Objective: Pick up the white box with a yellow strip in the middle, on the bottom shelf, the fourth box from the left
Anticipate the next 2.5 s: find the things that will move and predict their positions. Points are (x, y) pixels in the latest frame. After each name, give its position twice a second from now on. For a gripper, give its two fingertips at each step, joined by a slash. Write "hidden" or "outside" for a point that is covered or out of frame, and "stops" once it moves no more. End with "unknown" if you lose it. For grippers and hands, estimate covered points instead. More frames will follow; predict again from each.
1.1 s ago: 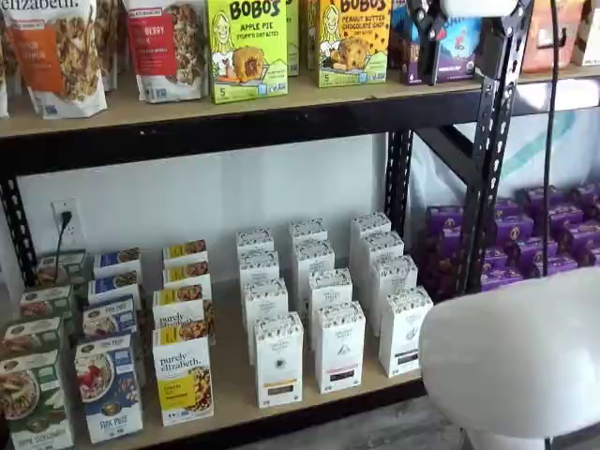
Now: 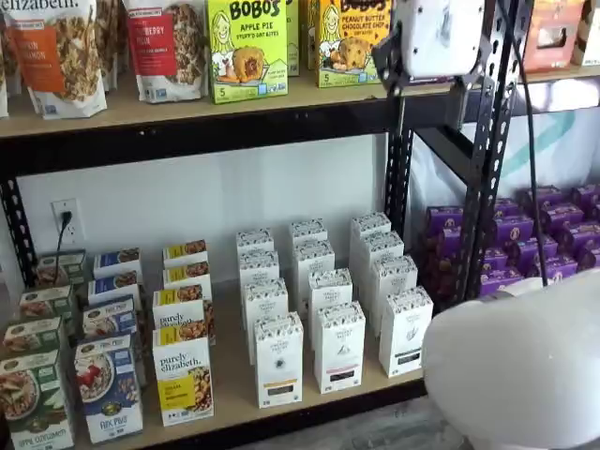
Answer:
gripper: (395, 128)/(450, 122) (369, 177)/(422, 167) (352, 213)/(401, 200) (331, 246)/(378, 233) (319, 266)/(362, 254) (312, 286)/(352, 275)

